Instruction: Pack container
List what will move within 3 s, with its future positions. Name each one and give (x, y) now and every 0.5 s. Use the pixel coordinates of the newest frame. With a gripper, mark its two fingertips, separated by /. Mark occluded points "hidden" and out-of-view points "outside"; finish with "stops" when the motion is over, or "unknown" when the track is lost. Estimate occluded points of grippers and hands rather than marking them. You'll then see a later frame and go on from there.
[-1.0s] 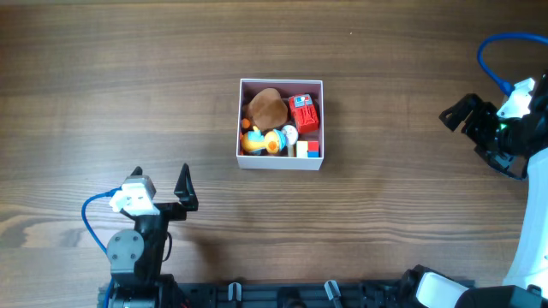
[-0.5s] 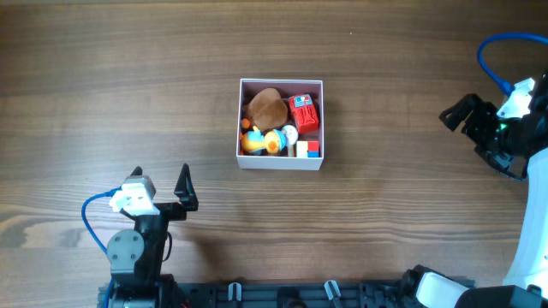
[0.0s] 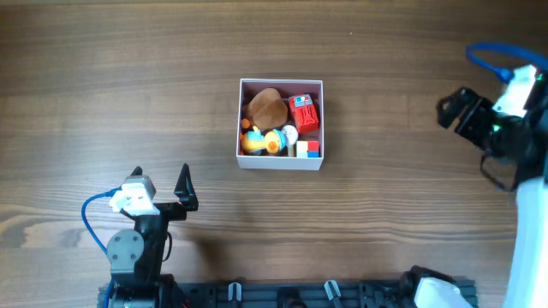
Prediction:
robot's right gripper: (441, 103)/(480, 127) (391, 145)/(443, 127) (375, 182)/(421, 166) (373, 174)/(419, 159) stops

